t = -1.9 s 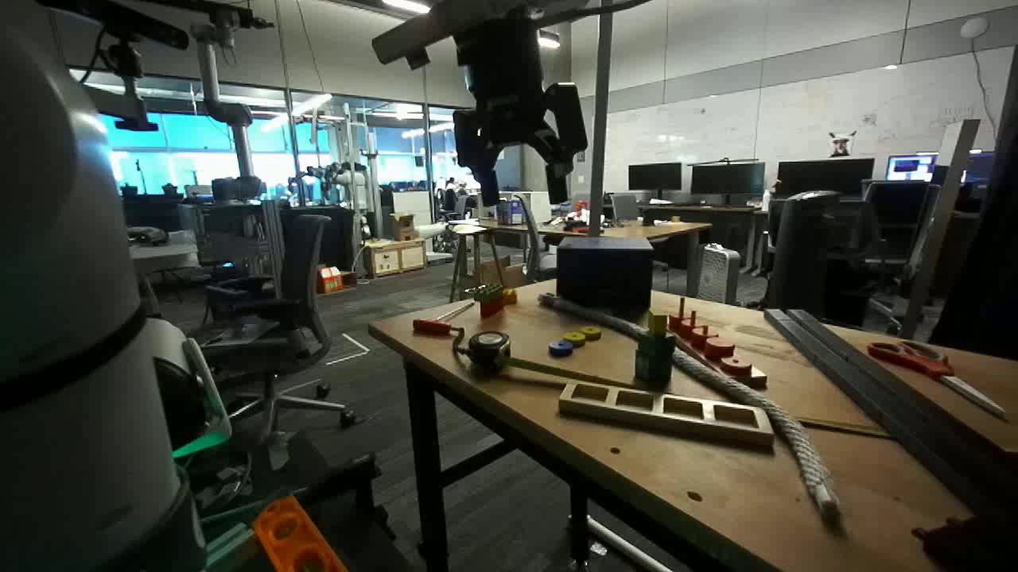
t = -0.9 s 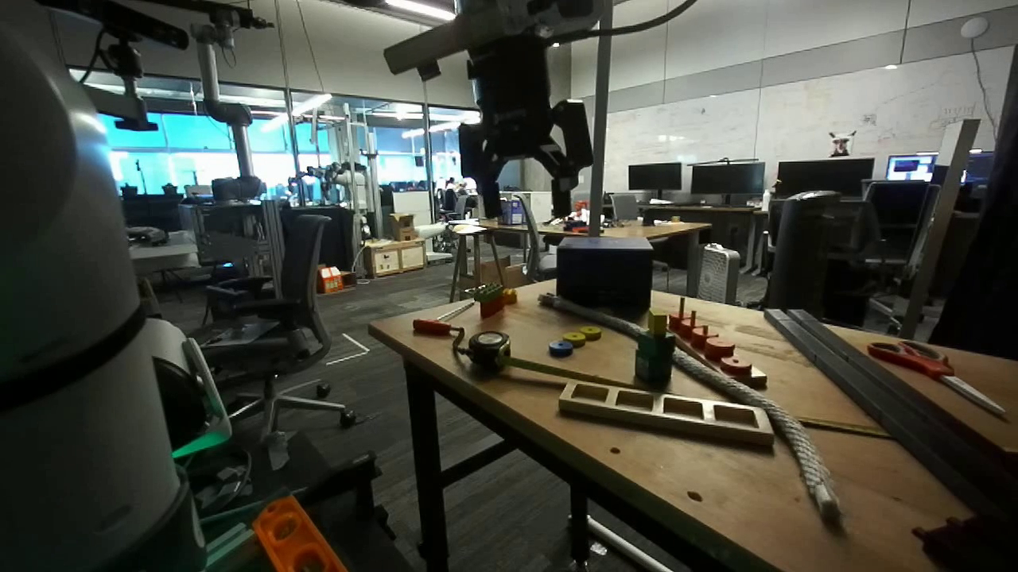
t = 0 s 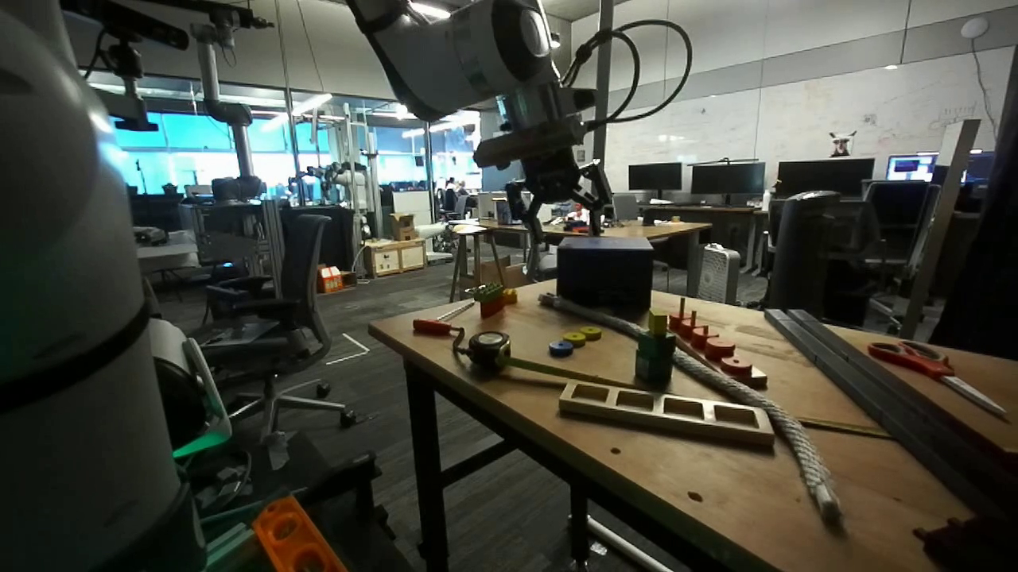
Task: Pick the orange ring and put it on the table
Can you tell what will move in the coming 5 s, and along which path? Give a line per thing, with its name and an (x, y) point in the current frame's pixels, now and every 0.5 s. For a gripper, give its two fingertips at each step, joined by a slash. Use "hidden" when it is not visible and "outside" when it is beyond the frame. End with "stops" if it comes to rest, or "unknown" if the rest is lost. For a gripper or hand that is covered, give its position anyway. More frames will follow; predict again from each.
gripper: (595, 233)/(543, 241) (639, 299)/(583, 305) (708, 317)/(652, 332) (739, 303)/(682, 321) (736, 319)/(670, 316) (729, 316)/(667, 303) (734, 318)/(673, 308) (721, 341)/(662, 332) (721, 343)/(662, 335) (728, 332)/(668, 326) (738, 331)/(677, 326)

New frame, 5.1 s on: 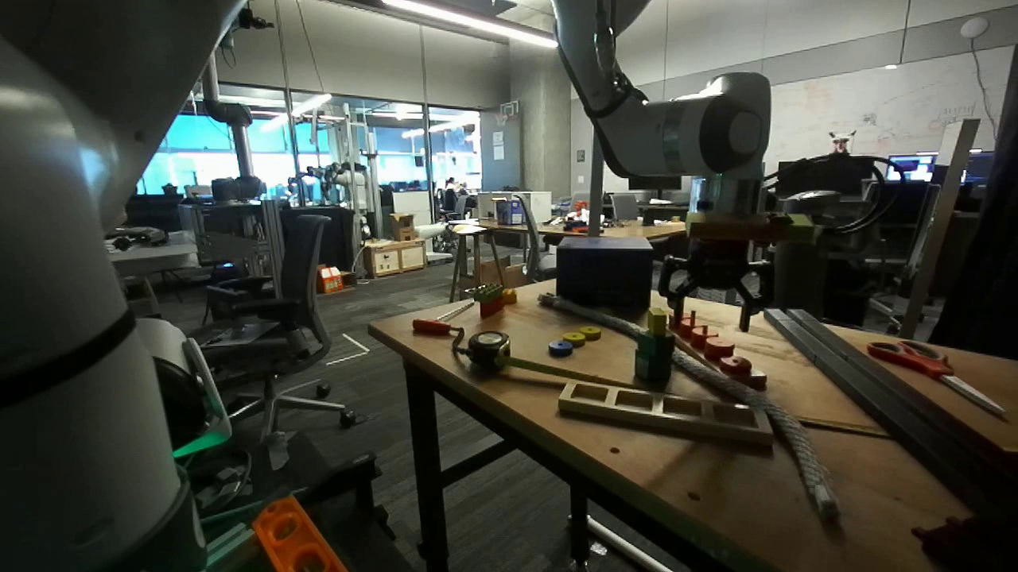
orange ring: (705, 335) (709, 334) (710, 331) (698, 321) (671, 304) (625, 301) (593, 314) (585, 334) (576, 354) (573, 362) (573, 362)
gripper: (740, 332)/(678, 327) (729, 339)/(691, 336) (724, 340)/(696, 338) (725, 322)/(697, 320) (698, 303)/(670, 302) (635, 303)/(608, 298) (599, 325)/(573, 318) (581, 352)/(557, 346) (582, 361)/(553, 355) (598, 348)/(542, 339) (597, 241)/(541, 241)

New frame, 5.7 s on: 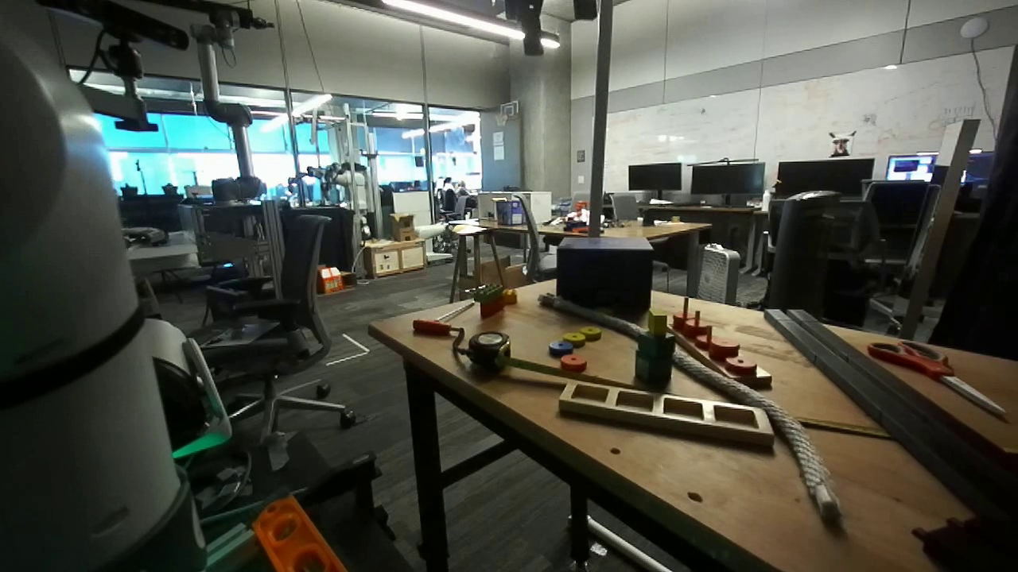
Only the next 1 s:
gripper: (589, 18)/(541, 53) outside outside

